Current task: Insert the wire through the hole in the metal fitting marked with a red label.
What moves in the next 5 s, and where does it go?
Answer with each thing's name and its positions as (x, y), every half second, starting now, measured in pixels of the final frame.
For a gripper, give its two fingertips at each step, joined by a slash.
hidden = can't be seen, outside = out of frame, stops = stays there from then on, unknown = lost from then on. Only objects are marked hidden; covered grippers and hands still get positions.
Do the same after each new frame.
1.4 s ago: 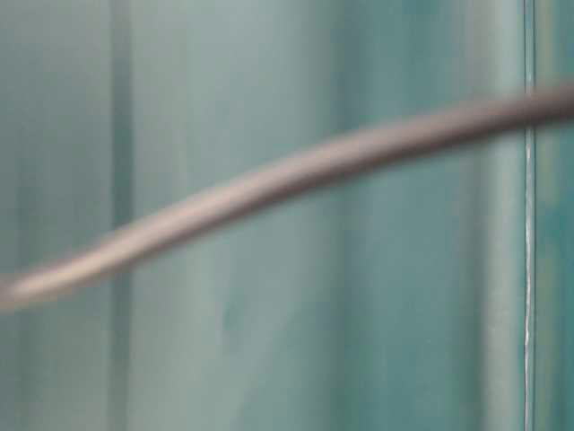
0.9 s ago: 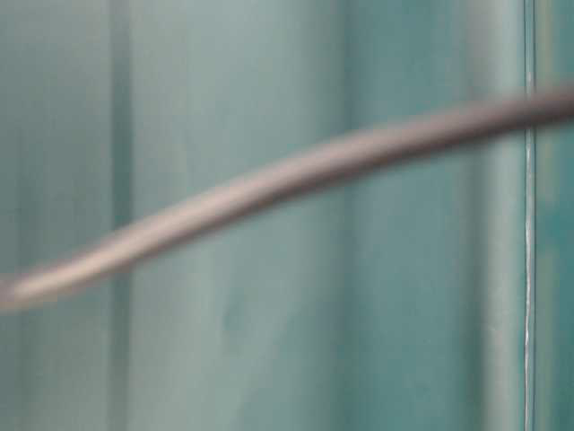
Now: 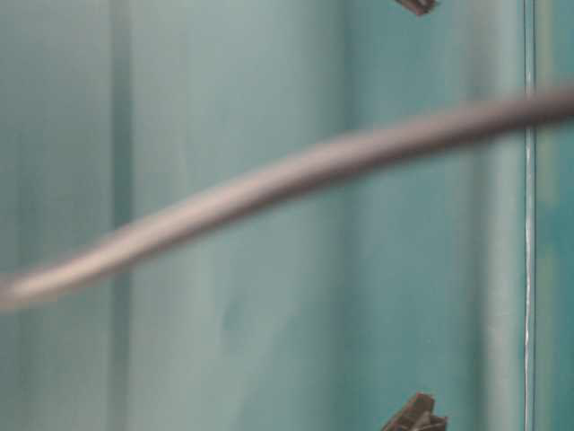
left gripper: (425, 395)/(443, 418) (461, 392)/(483, 412) (497, 389)/(522, 406) (533, 386)/(562, 401) stops
right gripper: (422, 13)/(434, 5) outside outside outside outside outside outside outside outside outside (563, 57)/(570, 48)

